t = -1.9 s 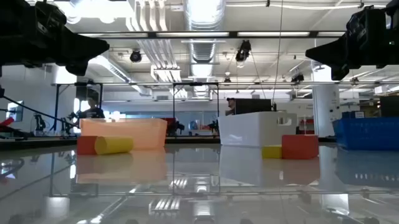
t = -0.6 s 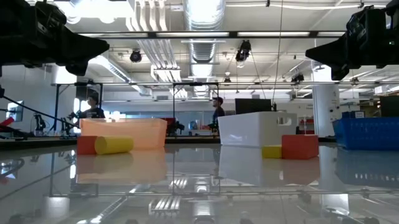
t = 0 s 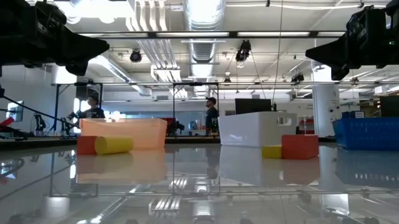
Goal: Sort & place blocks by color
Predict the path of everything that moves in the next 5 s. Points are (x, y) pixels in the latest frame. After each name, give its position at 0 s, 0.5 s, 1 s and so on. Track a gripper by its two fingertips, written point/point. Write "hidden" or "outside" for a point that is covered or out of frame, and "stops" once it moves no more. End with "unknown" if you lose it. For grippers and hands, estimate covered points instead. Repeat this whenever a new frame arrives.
robot's left gripper: (107, 51)/(106, 50) (107, 51)/(106, 50) (107, 51)/(106, 50) (103, 20)/(102, 17) (99, 7)/(97, 4) (99, 6)/(97, 3) (96, 0)/outside (105, 12)/(104, 10) stops
robot's right gripper: (303, 68)/(303, 68) (303, 68)/(303, 68) (303, 68)/(303, 68) (302, 67)/(302, 67) (304, 36)/(304, 36) (307, 24)/(307, 25) (302, 17)/(302, 17) (284, 17)/(284, 17) (278, 16)/(278, 16) (277, 12)/(277, 12) (271, 14)/(271, 14)

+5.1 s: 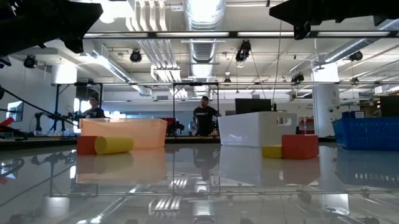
robot's right gripper: (268, 14)/(268, 14) (267, 40)/(267, 40) (277, 63)/(277, 63) (281, 76)/(281, 76) (280, 77)/(280, 77) (280, 76)/(279, 76) (275, 75)/(275, 75) (272, 76)/(272, 76) (283, 82)/(283, 82) (305, 108)/(285, 105) (303, 135)/(280, 129)

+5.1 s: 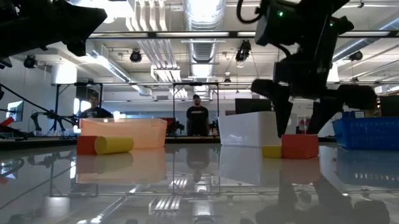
flat red block: hidden hidden hidden hidden hidden (274, 133) (257, 113) (240, 93) (242, 92) hidden hidden
robot's right gripper: (303, 144)/(280, 138) (302, 155)/(279, 149) (300, 152)/(286, 149) (298, 151)/(288, 149) (296, 151)/(288, 149) (273, 133)/(269, 132) (239, 98)/(239, 98) (229, 81)/(233, 82) (244, 97)/(248, 97) (251, 121)/(256, 119) (251, 114)/(257, 112)

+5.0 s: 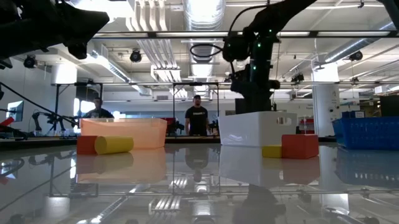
yellow cylinder block: (114, 145) (114, 145) (114, 145) (114, 145) (114, 145) (114, 145) (116, 145) (120, 145) (123, 145) (128, 123) (133, 100)
robot's left gripper: (111, 22)/(111, 20) (117, 16)/(117, 13) (140, 25)/(140, 22) (135, 75)/(136, 73) (123, 104)/(126, 103) (112, 121)/(116, 120) (108, 128)/(121, 127) (113, 143)/(126, 144) (127, 143)/(140, 142) (124, 155)/(132, 157) (136, 123)/(140, 120)
robot's right gripper: (251, 114)/(257, 112) (241, 86)/(244, 87) (248, 60)/(248, 62) (257, 60)/(257, 62) (257, 62)/(257, 63) stops

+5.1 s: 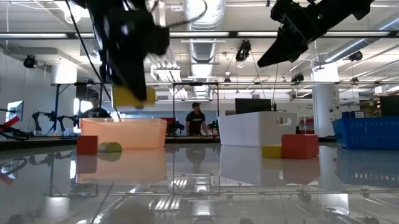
yellow cylinder block: (133, 96) (130, 93) (127, 112) (126, 121) (129, 133) (131, 142) stops
robot's left gripper: (141, 100)/(143, 95) (136, 84)/(135, 82) (133, 117)/(131, 118) (130, 126)/(128, 129) (131, 125)/(129, 127) (139, 103)/(136, 102) (161, 33)/(160, 32) (135, 31)/(135, 31) (123, 39)/(123, 39) (120, 42)/(120, 42) (115, 38)/(115, 38)
robot's right gripper: (258, 64)/(258, 66) (259, 65)/(259, 66) (259, 66)/(259, 67) (259, 66)/(259, 67) (259, 66)/(259, 67) (257, 63)/(257, 64) (256, 63)/(256, 64) (256, 62)/(256, 63) (259, 68)/(259, 69) (261, 73)/(262, 74) (258, 65)/(258, 67)

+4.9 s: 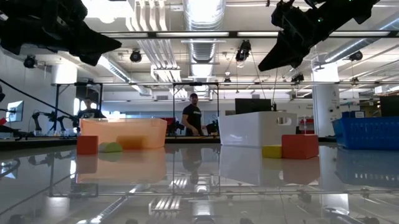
robot's left gripper: (117, 41)/(117, 41) (102, 33)/(102, 33) (100, 36)/(100, 36) (95, 32)/(95, 32) (95, 33)/(95, 33) (96, 33)/(96, 33) (96, 32)/(96, 32) (96, 30)/(96, 30) stops
robot's right gripper: (259, 68)/(259, 69) (258, 64)/(258, 65) (257, 63)/(257, 64) (257, 63)/(257, 64) (256, 49)/(255, 51) (259, 28)/(258, 31) (282, 56)/(280, 58) (309, 80)/(304, 82) (309, 100)/(291, 102) (317, 133)/(298, 132) (313, 134)/(297, 133)

